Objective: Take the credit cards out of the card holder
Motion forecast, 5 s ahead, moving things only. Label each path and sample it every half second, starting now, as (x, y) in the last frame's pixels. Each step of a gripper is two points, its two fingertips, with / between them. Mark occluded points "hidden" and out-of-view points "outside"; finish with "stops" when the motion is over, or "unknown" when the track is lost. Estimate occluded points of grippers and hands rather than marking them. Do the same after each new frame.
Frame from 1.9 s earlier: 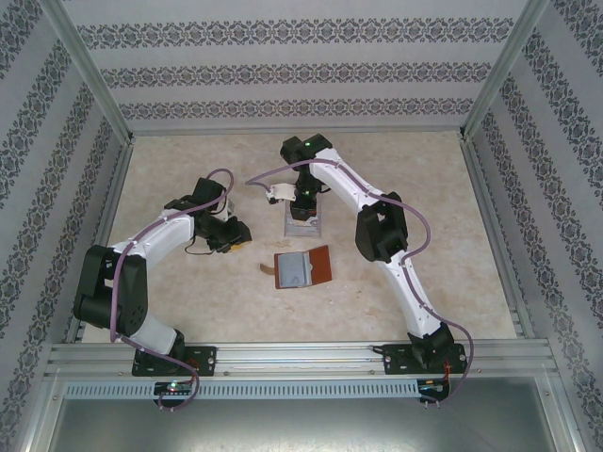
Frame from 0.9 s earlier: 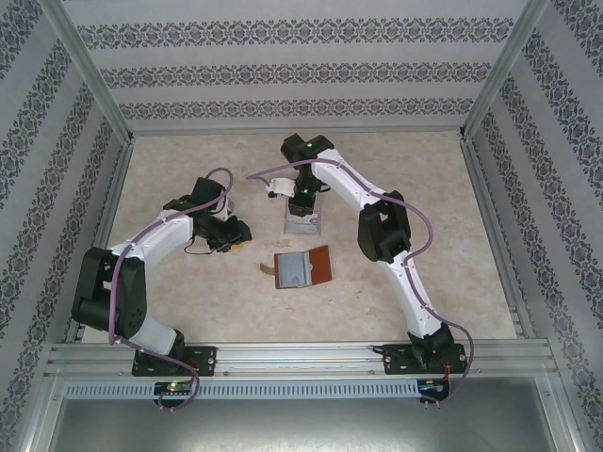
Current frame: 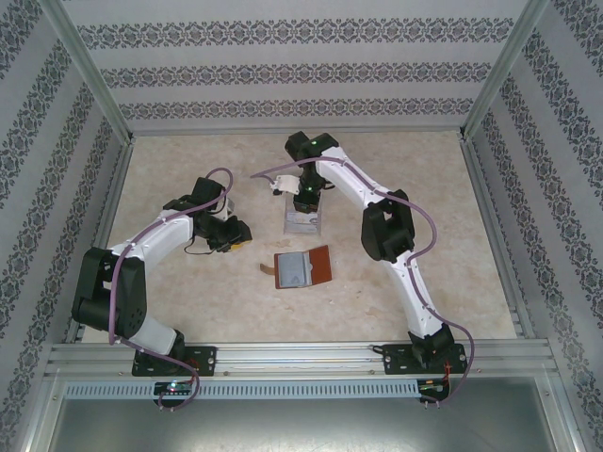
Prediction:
robot's left gripper: (244, 242)/(251, 238) (244, 242)/(251, 238) (255, 243)/(262, 240) (275, 257)/(280, 255) (266, 272)/(269, 271) (268, 272)/(271, 271) (269, 272)/(272, 271) (270, 272)/(272, 272) (270, 273)/(273, 272) (278, 267)/(281, 266) (288, 271)/(292, 270)
robot's right gripper: (301, 212)/(301, 212) (301, 214)/(301, 213) (302, 215)/(302, 215) (306, 234)/(306, 233) (289, 251)/(292, 251) (280, 267)/(287, 268) (282, 269)/(292, 270) (292, 270)/(309, 268) (307, 270)/(324, 266) (321, 269)/(338, 266) (321, 274)/(333, 273)

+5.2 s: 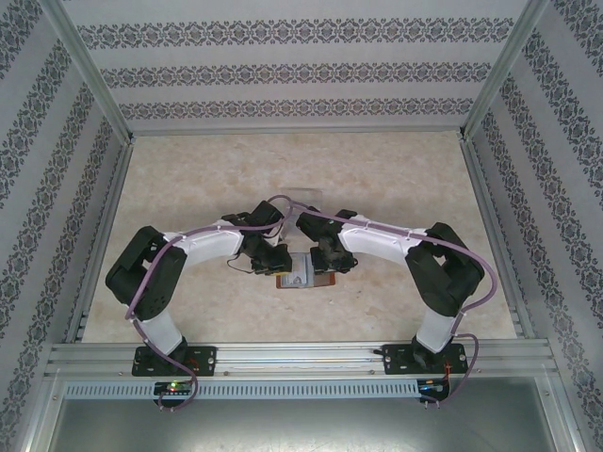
robot's left gripper: (288, 271)/(292, 270) (286, 272)/(289, 272) (285, 266)/(288, 266) (282, 269)/(284, 269) (282, 269)/(284, 269) (282, 269)/(284, 269) (282, 269)/(284, 269) (282, 270)/(285, 269) (286, 267)/(289, 266) (278, 263)/(283, 263) (283, 273)/(286, 273)
robot's right gripper: (321, 273)/(334, 271) (318, 270)/(329, 269) (314, 268)/(325, 267) (303, 262)/(311, 262) (291, 269)/(297, 270) (291, 271)/(296, 272) (293, 271)/(302, 272) (297, 266)/(304, 267) stops

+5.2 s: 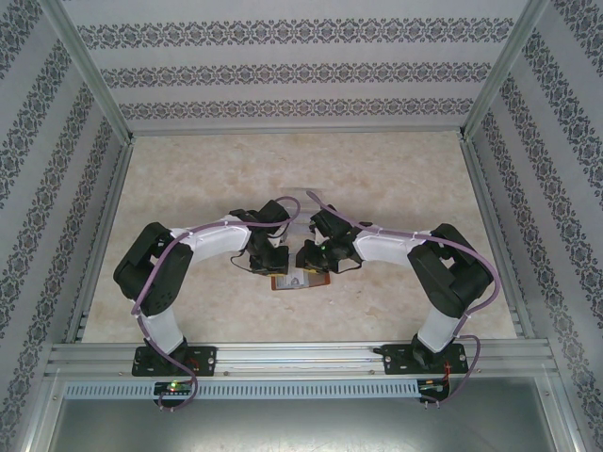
white credit card with dark artwork: (293, 271) (293, 271) (293, 271) (306, 269) (311, 268) (308, 268) (308, 263) (315, 252) (319, 237) (315, 221) (310, 211)
robot's left gripper: (284, 273)/(286, 273) (284, 273)/(286, 273) (284, 273)/(286, 273) (284, 273)/(286, 273) (284, 273)/(286, 273) (284, 273)/(286, 273) (284, 273)/(286, 273) (281, 271)/(285, 271) (275, 265)/(279, 264) (264, 269)/(268, 268) (262, 268)/(266, 268)
robot's right gripper: (296, 268)/(302, 270) (296, 268)/(300, 269) (300, 268)/(300, 268) (314, 266)/(314, 266) (319, 266)/(319, 266) (308, 266)/(311, 267) (307, 266)/(308, 266) (315, 248)/(316, 248) (313, 231)/(314, 230) (310, 215)/(310, 215) (304, 207)/(304, 206)

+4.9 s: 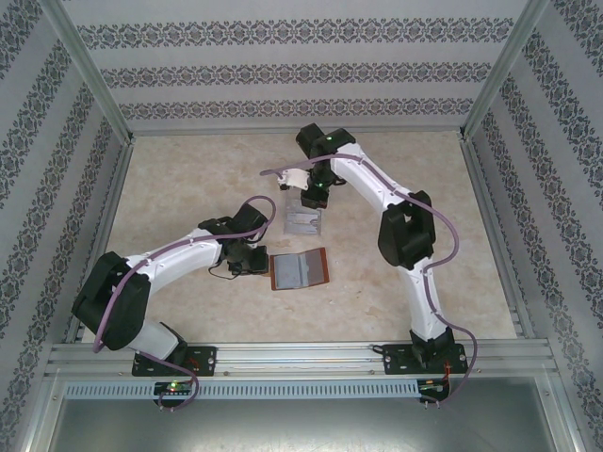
white credit card with dark artwork: (310, 210) (308, 217) (307, 221) (306, 221) (305, 221) hidden hidden hidden hidden hidden hidden
robot's left gripper: (262, 268)/(266, 268) (262, 268)/(266, 268) (262, 268)/(266, 268) (264, 267)/(269, 267) (270, 268)/(274, 267) (275, 271)/(278, 271) (277, 276)/(277, 276) (282, 279)/(282, 279) stops
robot's right gripper: (306, 207)/(306, 206) (304, 213)/(304, 212) (304, 219)/(305, 215) (302, 208)/(303, 207) (304, 228)/(304, 228) (301, 260)/(302, 260) (291, 267)/(292, 268) (283, 266)/(287, 267) (284, 271)/(293, 273) (288, 270)/(305, 270) (299, 271)/(317, 269)

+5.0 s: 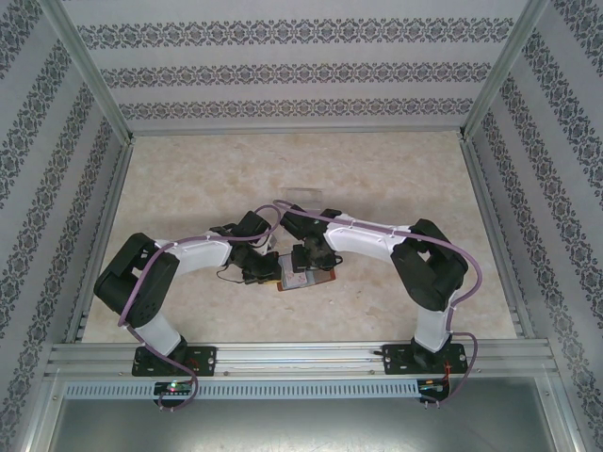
robot's left gripper: (281, 278)/(282, 278) (280, 278)/(280, 278) (279, 273)/(280, 273) (284, 266)/(285, 266) (285, 270)/(285, 270) (285, 270)/(285, 270) (285, 270)/(285, 270) (285, 270)/(285, 270) (285, 270)/(285, 270) (284, 270)/(285, 270) (291, 268)/(292, 268)
robot's right gripper: (299, 271)/(317, 269) (306, 270)/(325, 268) (309, 271)/(327, 268) (308, 264)/(321, 263) (297, 265)/(303, 266) (293, 266)/(300, 267) (294, 268)/(300, 269) (296, 266)/(300, 267) (294, 268)/(301, 268) (295, 266)/(305, 267) (298, 265)/(308, 266)

